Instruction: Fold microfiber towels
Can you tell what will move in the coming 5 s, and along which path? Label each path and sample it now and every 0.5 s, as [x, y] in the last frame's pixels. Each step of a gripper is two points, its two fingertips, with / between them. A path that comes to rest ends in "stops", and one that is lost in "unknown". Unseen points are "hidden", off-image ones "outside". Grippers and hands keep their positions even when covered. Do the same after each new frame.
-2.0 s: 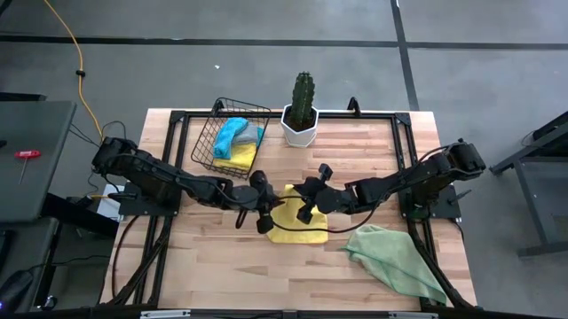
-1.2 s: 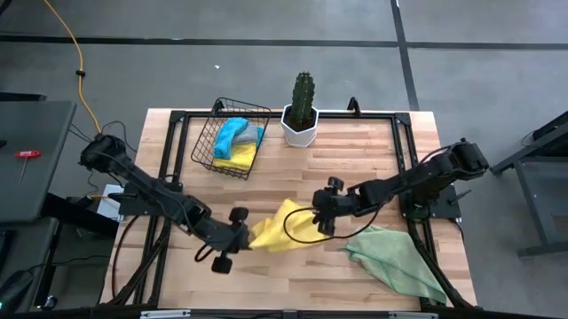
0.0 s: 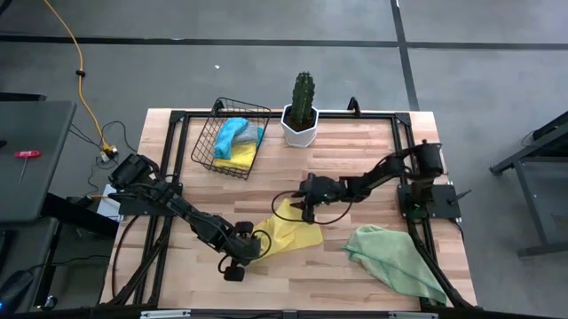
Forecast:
yellow microfiber towel: [287, 230] [287, 230] [285, 224] [286, 199] [306, 171] [308, 173] [306, 191] [304, 211] [303, 222] [304, 229] [304, 233]
robot's left gripper: [252, 257]/[252, 257] [253, 256]/[253, 256] [244, 239]/[244, 239] [247, 196]/[247, 196] [258, 152]/[258, 152] [268, 151]/[268, 151] [266, 208]/[266, 208] [258, 233]/[258, 234] [251, 242]/[250, 250] [238, 237]/[235, 246] [259, 219]/[258, 228]
robot's right gripper: [290, 205]/[292, 198] [285, 209]/[286, 204] [287, 196]/[287, 196] [316, 177]/[316, 177] [350, 160]/[350, 160] [348, 176]/[348, 176] [333, 226]/[333, 226] [328, 239]/[328, 238] [331, 280]/[328, 265] [338, 283]/[336, 269] [327, 261]/[326, 249]

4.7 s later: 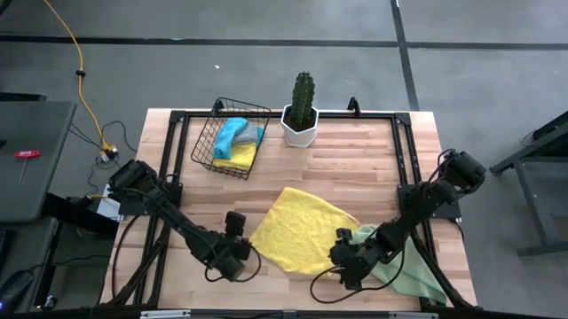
yellow microfiber towel: [304, 232] [304, 233] [304, 234] [304, 235] [304, 235] [304, 236] [304, 236] [304, 237] [302, 234] [302, 223] [307, 208]
robot's left gripper: [242, 232]/[240, 241] [271, 212]/[271, 221] [278, 204]/[279, 213] [273, 203]/[274, 212] [275, 203]/[275, 212] [275, 203]/[275, 212] [286, 196]/[288, 205] [296, 199]/[297, 203] [296, 196]/[296, 196] [283, 186]/[283, 186] [282, 180]/[282, 180]
robot's right gripper: [331, 273]/[330, 260] [325, 261]/[324, 251] [319, 274]/[318, 265] [321, 294]/[318, 285] [317, 284]/[314, 276] [327, 305]/[323, 297] [328, 288]/[324, 280] [323, 267]/[322, 258] [322, 272]/[322, 272] [328, 247]/[328, 247] [346, 222]/[346, 222]

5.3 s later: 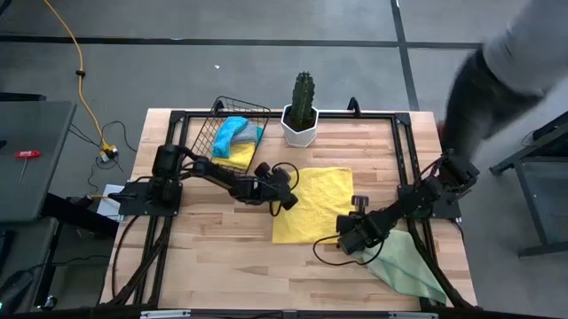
robot's left gripper: [287, 179]/[287, 180] [285, 171]/[285, 171] [280, 209]/[280, 209] [275, 238]/[274, 243] [275, 232]/[273, 243] [271, 235]/[270, 245] [272, 235]/[272, 242] [268, 233]/[268, 234] stops
robot's right gripper: [349, 219]/[349, 219] [348, 224]/[348, 224] [344, 221]/[344, 221] [340, 224]/[340, 224] [339, 224]/[339, 224] [339, 224]/[339, 224] [337, 225]/[337, 225] [334, 232]/[334, 232] [347, 244]/[347, 234] stops

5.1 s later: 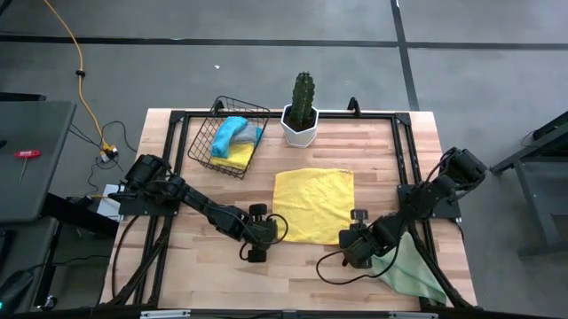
yellow microfiber towel: [312, 206] [308, 214] [300, 227] [296, 230] [296, 225] [296, 219] stops
robot's left gripper: [268, 234]/[268, 234] [261, 238]/[261, 238] [250, 259]/[250, 259] [262, 219]/[262, 219] [253, 203]/[253, 203] [254, 205]/[254, 206] [249, 196]/[251, 205] [260, 215]/[259, 224] [256, 220]/[256, 220] [265, 204]/[265, 204] [253, 200]/[253, 200]
robot's right gripper: [350, 243]/[350, 236] [341, 247]/[341, 247] [337, 264]/[337, 264] [331, 230]/[331, 230] [335, 209]/[335, 209] [335, 207]/[335, 207] [332, 201]/[337, 190] [335, 209]/[339, 197] stops

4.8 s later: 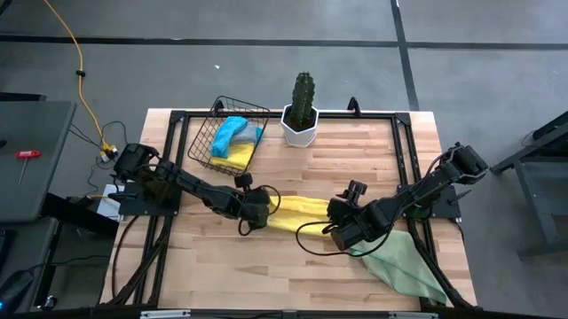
robot's left gripper: [262, 197]/[262, 197] [246, 200]/[246, 200] [252, 222]/[252, 222] [266, 224]/[266, 224] [277, 230]/[277, 230] [278, 230]/[278, 230] [281, 233]/[281, 233] [277, 221]/[277, 221] stops
robot's right gripper: [332, 208]/[337, 196] [331, 205]/[338, 195] [330, 233]/[333, 221] [314, 222]/[315, 220] [297, 218]/[297, 218] [292, 216]/[292, 216] [291, 215]/[291, 215] [291, 215]/[291, 215] [295, 210]/[295, 210] [292, 189]/[292, 189] [298, 178]/[298, 178]

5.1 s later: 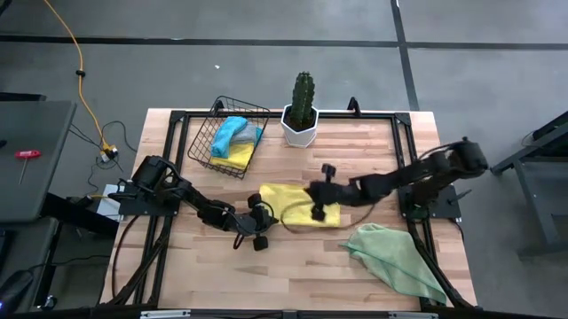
yellow microfiber towel: [299, 205] [299, 205] [298, 205] [298, 205] [298, 205] [297, 209] [295, 217] [296, 214] [295, 213] [295, 230] [297, 223]
robot's left gripper: [277, 221]/[277, 221] [277, 222]/[277, 222] [264, 216]/[264, 221] [256, 218]/[255, 229] [257, 219]/[256, 229] [256, 223]/[255, 227] [251, 236]/[251, 236] [256, 215]/[256, 215] [250, 213]/[250, 213] [251, 242]/[251, 242] [255, 216]/[255, 216]
robot's right gripper: [303, 188]/[303, 188] [324, 227]/[324, 224] [325, 227]/[326, 216] [325, 227]/[326, 215] [334, 236]/[334, 224] [335, 232]/[335, 226] [335, 236]/[335, 236] [333, 232]/[333, 232] [333, 229]/[333, 229] [333, 249]/[333, 249] [334, 231]/[334, 231]

